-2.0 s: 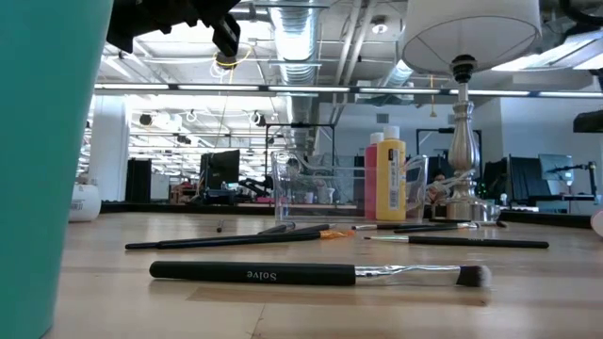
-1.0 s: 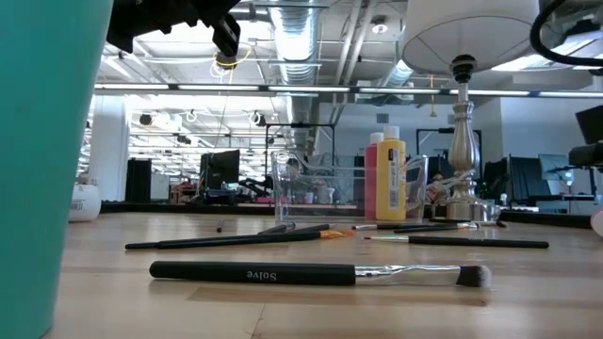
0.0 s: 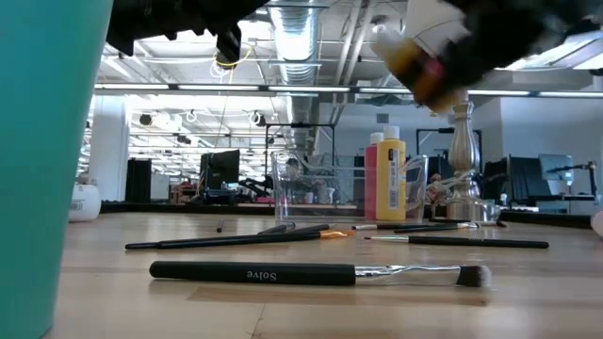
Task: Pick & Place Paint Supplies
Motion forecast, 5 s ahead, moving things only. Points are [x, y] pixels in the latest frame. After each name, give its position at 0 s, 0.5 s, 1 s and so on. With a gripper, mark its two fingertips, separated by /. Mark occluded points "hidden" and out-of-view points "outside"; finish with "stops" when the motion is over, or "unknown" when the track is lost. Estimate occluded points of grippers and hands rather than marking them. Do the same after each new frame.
small ochre paint bottle with black label: [416, 70] [359, 16] [343, 4] [330, 15] [329, 12] [328, 14] stops
robot's left gripper: outside [285, 14]/[282, 0] outside outside outside outside outside [324, 3]/outside [324, 0]/outside [327, 13]/outside [329, 1]/outside
robot's right gripper: [420, 87]/[411, 94] [349, 34]/[350, 43] [336, 14]/[339, 25] [325, 30]/[329, 40] [325, 27]/[329, 37] [324, 29]/[328, 39] [324, 31]/[328, 41] [324, 32]/[328, 41] [324, 33]/[329, 43] stops

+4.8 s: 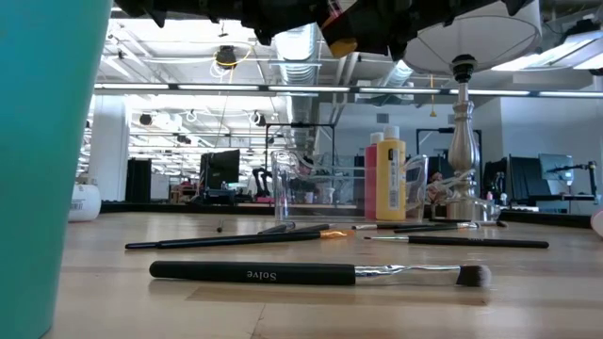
small ochre paint bottle with black label: [328, 18] [328, 19] [328, 20] [331, 23] [335, 13] [335, 14] [334, 27] [361, 64] [391, 106] [397, 134] [396, 156]
robot's left gripper: [328, 6]/outside [331, 5]/outside outside [331, 7]/[332, 2] [331, 2]/outside [332, 1]/outside [330, 9]/[331, 6] [338, 36]/[339, 33] [397, 98]/[399, 98] [393, 116]/[395, 116] [394, 144]/[396, 144]
robot's right gripper: [324, 36]/[329, 46] [324, 37]/[329, 46] [324, 37]/[329, 47] [332, 48]/[337, 56] [349, 30]/[352, 39] [349, 37]/[354, 47] [359, 37]/[364, 50] [424, 50]/[428, 66] [462, 81]/[459, 89] [500, 73]/[494, 86] [497, 71]/[493, 84]

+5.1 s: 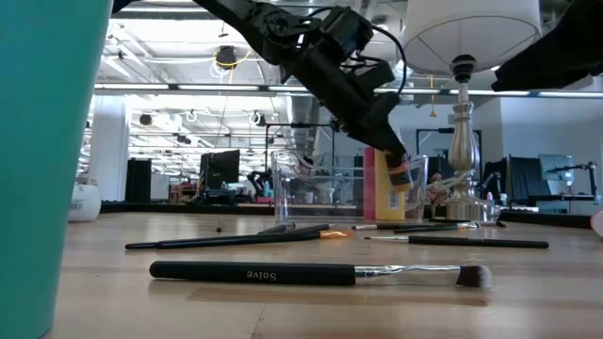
small ochre paint bottle with black label: [396, 160] [397, 165] [398, 168] [401, 175] [407, 188] [406, 189] [409, 190] stops
robot's left gripper: [393, 145]/[395, 146] [393, 151]/[396, 151] [393, 153]/[396, 153] [394, 156]/[397, 156] [404, 176]/[407, 176] [400, 176]/[406, 176] [401, 175]/[410, 177] [400, 164]/[408, 165] [382, 142]/[389, 143] [352, 171]/[352, 172] [350, 174]/[350, 174]

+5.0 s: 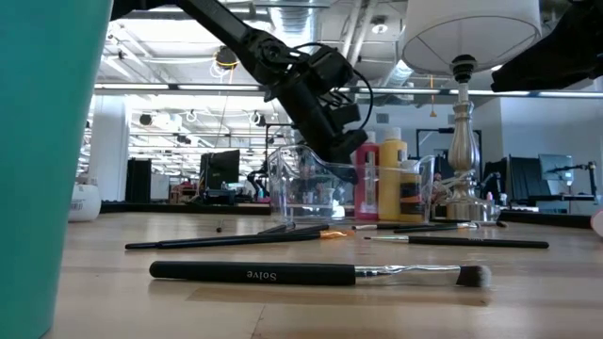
robot's left gripper: [350, 174]/[350, 174] [355, 179]/[355, 179] [355, 183]/[355, 183] [359, 180]/[359, 180] [343, 139]/[343, 139] [324, 49]/[324, 49] outside outside stops
robot's right gripper: [494, 74]/[493, 85] [494, 73]/[492, 84] [494, 72]/[492, 84] [494, 72]/[492, 84] [493, 72]/[492, 84] [491, 65]/[490, 81] [441, 63]/[459, 83] [421, 85]/[442, 104] [449, 151]/[479, 157] [473, 213]/[507, 204] [462, 222]/[492, 214]

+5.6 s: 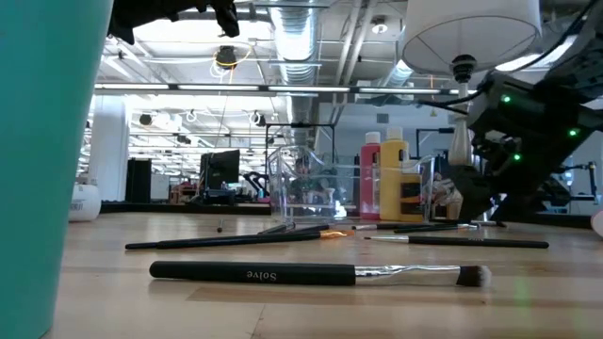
black brush with fluffy dark bristles: [468, 222] [468, 222] [468, 222] [472, 223] [487, 225] [502, 228] [507, 231] [508, 231] [508, 231] [508, 231] [498, 230]
thin black brush with orange bristles: [436, 228] [436, 228] [436, 228] [436, 228] [429, 228] [418, 229] [416, 229] stops
small black brush with silver ferrule: [399, 226] [399, 226] [399, 226] [399, 226] [397, 226] [388, 226] [379, 226] stops
robot's right gripper: [461, 221]/[490, 223] [464, 228]/[492, 228] [477, 228]/[489, 228] [485, 229]/[489, 229] [502, 229]/[505, 229] [512, 232]/[518, 233] [489, 198]/[499, 204] [554, 205]/[561, 203] [538, 207]/[539, 206] [555, 244]/[555, 244] [486, 223]/[487, 223]

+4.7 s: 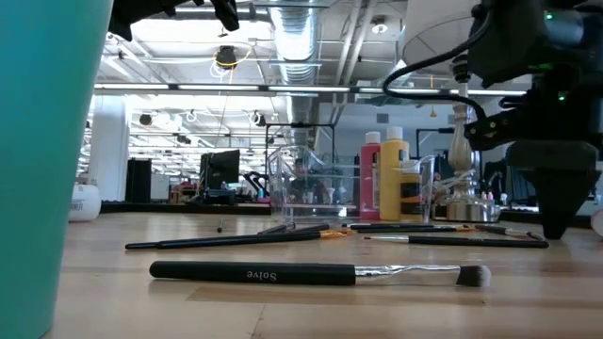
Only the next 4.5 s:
black brush with fluffy dark bristles: [508, 231] [486, 230] stops
robot's right gripper: [549, 240]/[549, 240] [456, 210]/[456, 210] [443, 198]/[442, 197] [444, 209]/[442, 203] [466, 192]/[452, 197] [448, 161]/[436, 169] [435, 160]/[427, 167] [370, 190]/[365, 197] [362, 206]/[363, 202] [377, 219]/[380, 216]

